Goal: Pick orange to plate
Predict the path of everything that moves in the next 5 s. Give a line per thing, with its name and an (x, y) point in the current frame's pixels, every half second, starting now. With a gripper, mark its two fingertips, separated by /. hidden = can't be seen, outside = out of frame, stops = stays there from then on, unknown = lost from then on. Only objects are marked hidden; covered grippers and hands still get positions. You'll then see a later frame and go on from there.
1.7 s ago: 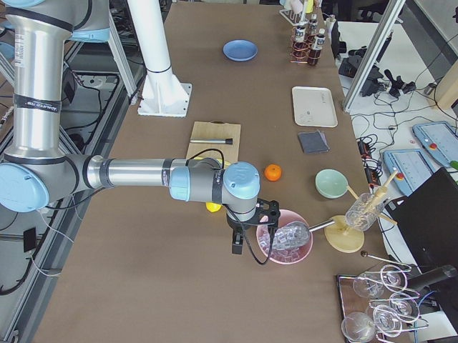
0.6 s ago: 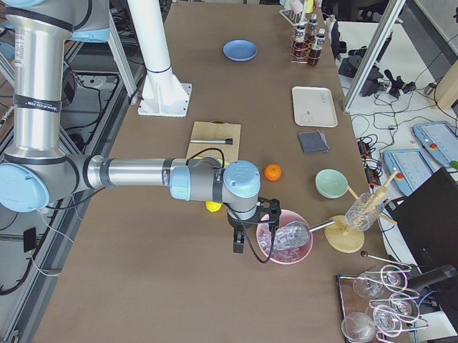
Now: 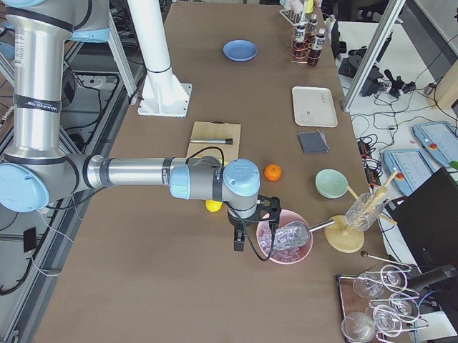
blue plate: (240, 50) (240, 50) (240, 50) (240, 50) (240, 50) (240, 50) (240, 50) (243, 50) (245, 51) (252, 60) (259, 79)
robot's left gripper: outside outside outside (255, 13)/(252, 17) (247, 35)/(246, 38) (246, 40)/(245, 43) (246, 42)/(245, 44) (245, 44)/(244, 46) (245, 44)/(245, 44) (256, 49)/(256, 49) (260, 73)/(260, 73)
robot's right gripper: (243, 219)/(240, 245) (246, 211)/(245, 238) (255, 201)/(258, 226) (259, 187)/(261, 208) (259, 181)/(260, 202) (259, 181)/(260, 202) (259, 181)/(260, 201) stops

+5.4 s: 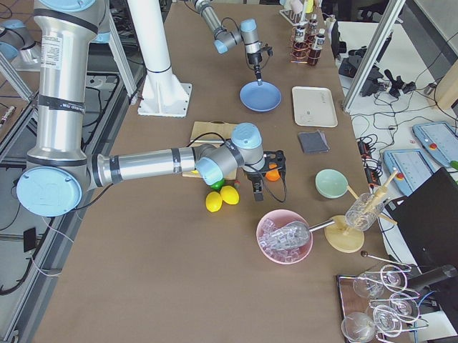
orange fruit: (273, 172) (273, 172) (273, 172) (273, 172) (273, 172) (273, 172) (273, 172) (273, 172) (273, 168) (275, 157) (276, 146)
robot's left gripper: (260, 85)/(260, 85) (257, 90)/(257, 91) (260, 71)/(260, 76) (263, 29)/(261, 35) outside/(258, 3) outside outside stops
robot's right gripper: (259, 177)/(261, 198) (260, 176)/(262, 196) (267, 165)/(271, 184) (274, 150)/(276, 167) (272, 150)/(275, 167) (272, 156)/(275, 172) (274, 160)/(276, 175) (272, 163)/(274, 179) (273, 163)/(276, 177) (272, 166)/(274, 178) (274, 154)/(276, 166)

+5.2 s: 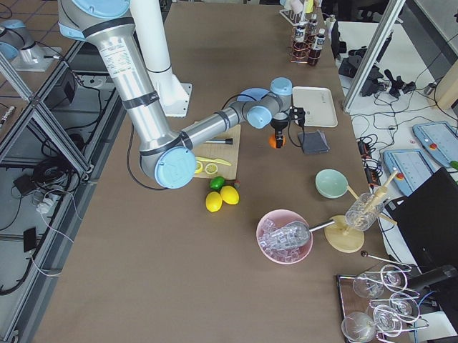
orange fruit: (277, 141) (268, 121) (260, 101) stops
robot's right gripper: (277, 136)/(278, 148) (270, 102)/(267, 112) (261, 94)/(257, 102) (257, 95)/(254, 103) (261, 91)/(257, 101) (274, 89)/(271, 100) (283, 128)/(283, 143) (275, 188)/(282, 209) (252, 235)/(256, 261) (244, 246)/(243, 272) (244, 242)/(242, 268)

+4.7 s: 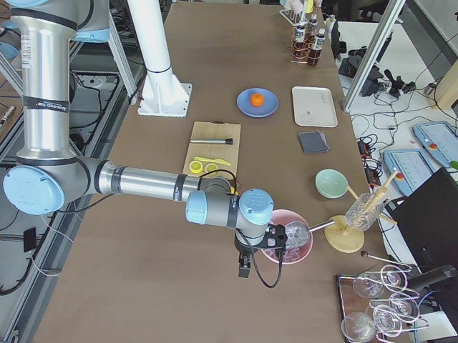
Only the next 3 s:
robot's left gripper: outside/(248, 3) outside/(248, 4) outside/(250, 2) outside stops

